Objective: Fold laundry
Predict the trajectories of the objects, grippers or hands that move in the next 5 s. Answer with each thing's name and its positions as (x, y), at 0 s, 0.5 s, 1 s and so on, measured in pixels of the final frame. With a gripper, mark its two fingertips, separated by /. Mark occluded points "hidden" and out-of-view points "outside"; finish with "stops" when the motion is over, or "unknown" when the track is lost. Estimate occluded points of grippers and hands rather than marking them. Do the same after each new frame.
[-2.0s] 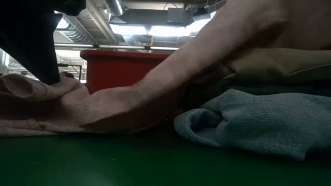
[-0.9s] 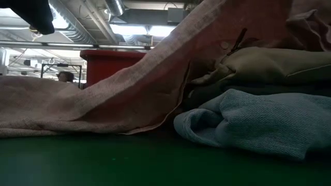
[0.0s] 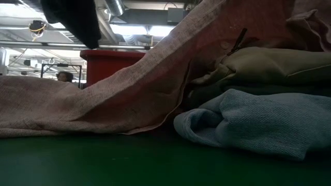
pink woven shirt: (171, 71) (171, 71) (169, 70) (162, 68) (159, 69) (164, 75) (155, 74) (143, 70) (140, 72) (140, 75) (140, 75)
robot's left gripper: (94, 48)/(95, 41) (100, 55)/(103, 42) (108, 53)/(113, 43) (113, 39)/(118, 19) (153, 49)/(159, 30) (158, 88)/(167, 84) (163, 90)/(163, 89) outside outside outside (117, 68)/(119, 67)

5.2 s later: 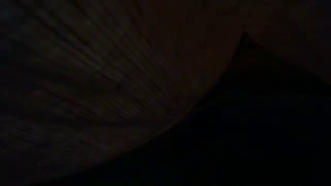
robot's left gripper: (122, 86)/(124, 87) (114, 93)/(116, 94) (94, 83)/(92, 85) (100, 80)/(99, 80) (100, 102)/(100, 102) (108, 105)/(110, 106) (101, 122)/(103, 123) (96, 113)/(96, 113) (92, 103)/(92, 103) stops
robot's right gripper: outside outside outside outside outside outside outside outside outside outside/(325, 42) outside

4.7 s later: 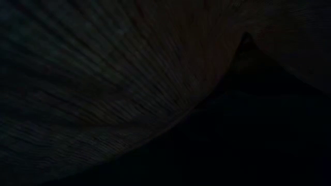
pink woven shirt: (140, 75) (140, 75) (160, 91) (180, 108) (184, 113) (186, 116) (185, 113) (186, 114) (188, 116) stops
robot's left gripper: (92, 103)/(92, 103) (92, 103)/(92, 103) (83, 101)/(83, 101) (77, 67)/(77, 67) (79, 69)/(79, 69) (85, 75)/(86, 75) (78, 64)/(78, 64) (37, 80)/(37, 80) (21, 112)/(20, 113) stops
robot's right gripper: outside/(327, 52) outside (314, 43)/(312, 44) (257, 17)/(257, 17) (265, 29)/(265, 29) (296, 27)/(296, 28) (284, 15)/(284, 16) outside outside outside outside

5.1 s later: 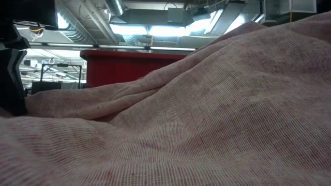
robot's right gripper: outside outside/(289, 6) (299, 34)/(289, 40) (308, 43)/(296, 50) (309, 43)/(304, 46) (300, 33)/(300, 33) (289, 17)/(289, 18) (289, 43)/(281, 50) (297, 16)/(281, 38) outside/(293, 6) outside

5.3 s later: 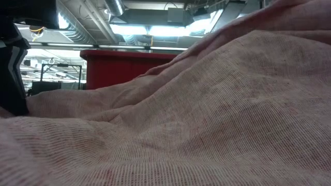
pink woven shirt: (191, 112) (191, 112) (191, 112) (189, 110) (186, 109) (184, 108) (184, 111) (184, 114) (186, 116) stops
robot's left gripper: (23, 113)/(23, 114) (24, 113)/(23, 114) (33, 110)/(32, 110) (33, 110)/(33, 111) (41, 104)/(41, 104) (57, 63)/(57, 63) (77, 65)/(77, 65) (71, 66)/(71, 66) (69, 83)/(69, 83) (56, 91)/(56, 91) (46, 94)/(46, 94)
robot's right gripper: outside outside (240, 34)/(235, 47) (245, 46)/(242, 61) (247, 47)/(247, 48) (225, 12)/(225, 12) (224, 23)/(224, 23) (228, 19)/(228, 19) (248, 6)/(248, 6) outside outside

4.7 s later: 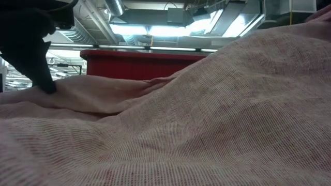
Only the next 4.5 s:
robot's right gripper: outside outside outside (302, 0)/(290, 6) (301, 35)/(290, 39) (315, 33)/(314, 33) outside outside outside outside

